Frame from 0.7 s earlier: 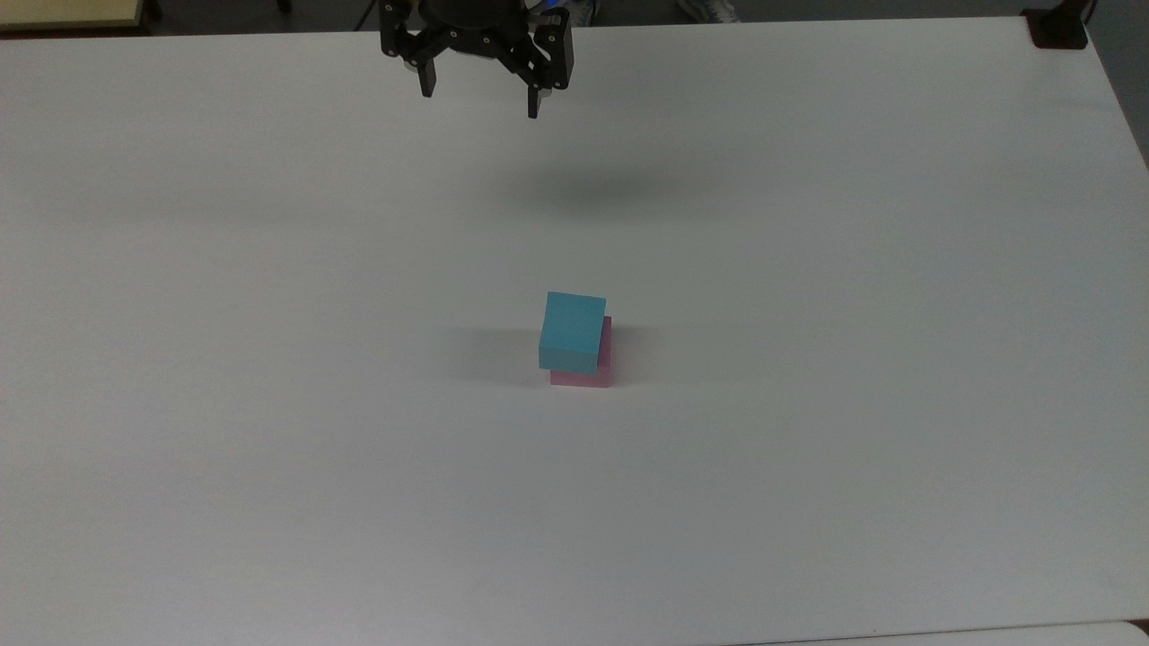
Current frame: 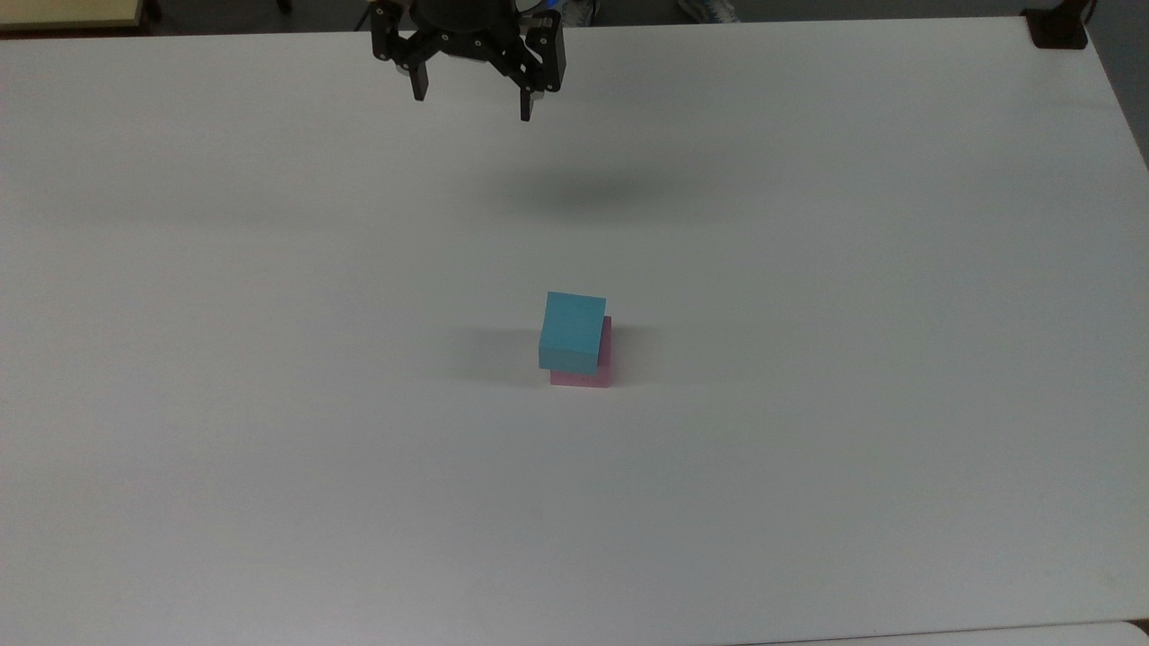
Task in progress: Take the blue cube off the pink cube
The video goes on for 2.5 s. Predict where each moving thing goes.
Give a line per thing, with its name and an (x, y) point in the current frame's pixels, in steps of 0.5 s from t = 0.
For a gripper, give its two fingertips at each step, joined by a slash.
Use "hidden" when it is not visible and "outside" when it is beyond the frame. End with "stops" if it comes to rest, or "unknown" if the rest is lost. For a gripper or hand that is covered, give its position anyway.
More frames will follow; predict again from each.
blue cube: (573, 332) (573, 332) (573, 332) (566, 335) (508, 339) (452, 341)
black two-finger gripper: (420, 99)/(524, 120) (464, 195)/(566, 211) (513, 292)/(608, 308) (529, 331)/(606, 345) (480, 339)/(540, 350) (424, 341)/(483, 352)

